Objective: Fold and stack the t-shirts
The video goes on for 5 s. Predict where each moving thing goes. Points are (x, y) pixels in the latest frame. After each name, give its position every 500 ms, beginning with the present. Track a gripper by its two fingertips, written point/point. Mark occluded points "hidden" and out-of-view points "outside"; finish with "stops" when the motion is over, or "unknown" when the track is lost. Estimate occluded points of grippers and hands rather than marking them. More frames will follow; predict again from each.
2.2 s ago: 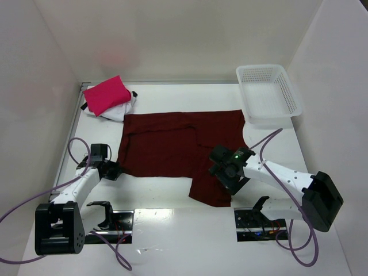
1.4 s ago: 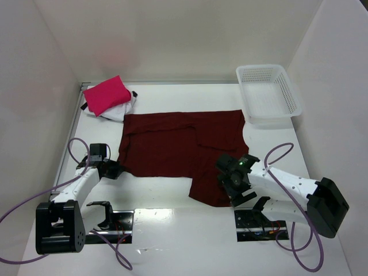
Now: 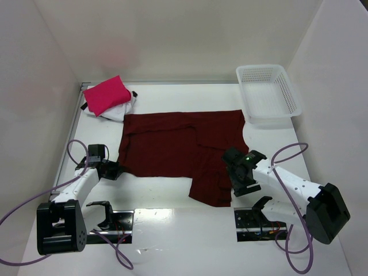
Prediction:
dark red t-shirt: (187, 151) (187, 151) (187, 151) (188, 150) (186, 141) (184, 134) stops
robot's left gripper: (122, 171)/(122, 171) (122, 171)/(122, 171) (121, 171)/(121, 171) (120, 165)/(120, 165) (115, 150)/(115, 150) (112, 140)/(112, 140) (115, 130)/(115, 130) (120, 124)/(120, 124) (116, 126)/(121, 121) (126, 114)/(139, 105) (172, 129)/(185, 127)
robot's right gripper: (230, 177)/(236, 193) (229, 181)/(233, 193) (230, 186)/(230, 188) (230, 180)/(230, 180) (234, 152)/(234, 152) (238, 134)/(238, 134) (238, 127)/(238, 127) (237, 124)/(237, 124) (236, 117)/(240, 128) (234, 113)/(240, 125) (230, 135)/(237, 144)

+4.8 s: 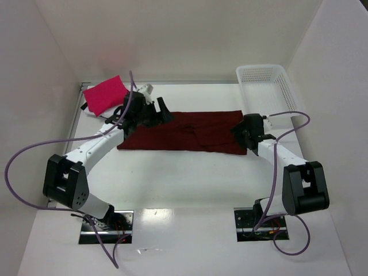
robot's left gripper: (161, 121)/(174, 118) (176, 132)/(189, 129) (192, 142)/(202, 139) (197, 142)/(205, 139) (199, 144)/(205, 141) (202, 142)/(204, 141) (202, 133)/(202, 133) (202, 124)/(202, 124) (202, 122)/(202, 122) (201, 121)/(201, 121) (197, 118)/(197, 118)
robot's right gripper: (231, 130)/(238, 141) (229, 137)/(235, 146) (228, 139)/(234, 147) (228, 138)/(234, 146) (230, 139)/(233, 144) (229, 135)/(235, 144) (227, 131)/(233, 140) (226, 129)/(231, 139) (224, 132)/(229, 141) (223, 134)/(225, 141) (226, 134)/(226, 134)

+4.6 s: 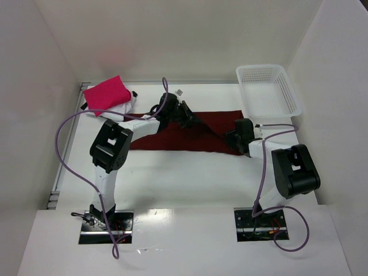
dark red t-shirt: (183, 132) (183, 132) (183, 132) (183, 132) (183, 132) (183, 132) (184, 133) (186, 143) (187, 151) (182, 146) (181, 143)
robot's left gripper: (201, 121)/(201, 121) (197, 117)/(197, 117) (190, 113)/(194, 108) (170, 112)/(182, 103) (129, 109)/(145, 108) (140, 119)/(152, 129) (145, 124)/(157, 135) (150, 148)/(164, 156) (155, 164)/(170, 170) (157, 168)/(173, 173) (169, 173)/(184, 178)
robot's right gripper: (224, 134)/(226, 140) (226, 130)/(226, 130) (229, 111)/(229, 113) (224, 99)/(231, 110) (219, 112)/(231, 123) (218, 119)/(231, 130) (217, 118)/(230, 129) (212, 124)/(226, 134) (199, 127)/(214, 134) (184, 114)/(198, 120) (169, 108)/(184, 114)

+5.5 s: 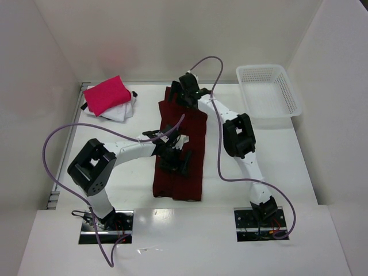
robot's left gripper: (172, 173)/(187, 176) (167, 150)/(183, 155) (159, 172)/(176, 175) (171, 172)/(187, 176) (175, 173)/(191, 177) (173, 167)/(190, 171) (157, 169)/(173, 168) (153, 182)/(168, 178) (155, 185)/(169, 181) (157, 186)/(172, 182) (156, 189)/(169, 185)
robot's right gripper: (169, 101)/(184, 106) (197, 85)/(214, 91) (191, 112)/(207, 116) (182, 110)/(197, 113) (180, 105)/(195, 107) (182, 104)/(197, 107) (200, 128)/(216, 132) (202, 179)/(214, 184) (207, 186)/(218, 192) (204, 183)/(214, 188) (202, 186)/(211, 190)

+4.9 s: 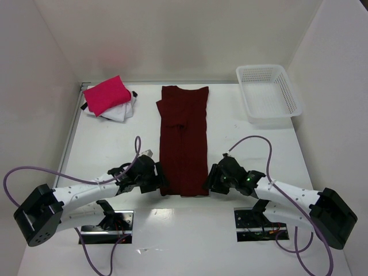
dark red t-shirt: (183, 141) (183, 141) (183, 137) (183, 127) (183, 121) (183, 118) (183, 118) (183, 118) (183, 118) (182, 121) (181, 126)
robot's left gripper: (156, 188)/(169, 184) (162, 188)/(167, 187) (164, 186)/(164, 186) (165, 151)/(165, 151) (167, 127)/(167, 127) (160, 127)/(167, 125) (153, 117)/(166, 113) (154, 144)/(168, 142) (154, 149)/(166, 147) (160, 149)/(168, 148) (164, 148)/(164, 148)
robot's right gripper: (202, 186)/(211, 189) (204, 189)/(207, 190) (205, 186)/(205, 186) (203, 150)/(203, 150) (202, 129)/(202, 129) (199, 121)/(202, 123) (196, 108)/(207, 113) (204, 139)/(216, 143) (205, 143)/(213, 146) (201, 147)/(208, 149) (203, 147)/(203, 147)

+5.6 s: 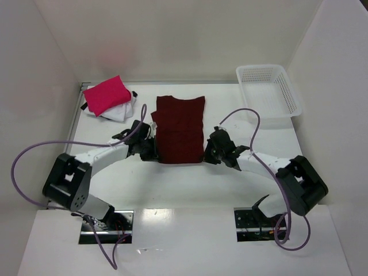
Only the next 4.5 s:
dark red t-shirt: (179, 131) (178, 134) (177, 137) (176, 138) (175, 132) stops
robot's left gripper: (161, 160)/(161, 160) (153, 162)/(153, 162) (154, 147)/(154, 147) (157, 134)/(157, 134) (147, 120)/(160, 115) (143, 121)/(157, 116) (141, 138)/(156, 132) (143, 137)/(157, 131) (151, 133)/(164, 126) (162, 131)/(167, 127)
robot's right gripper: (201, 159)/(201, 159) (204, 159)/(204, 159) (202, 142)/(202, 142) (201, 127)/(201, 127) (188, 111)/(199, 114) (195, 118)/(204, 121) (191, 122)/(195, 124) stops

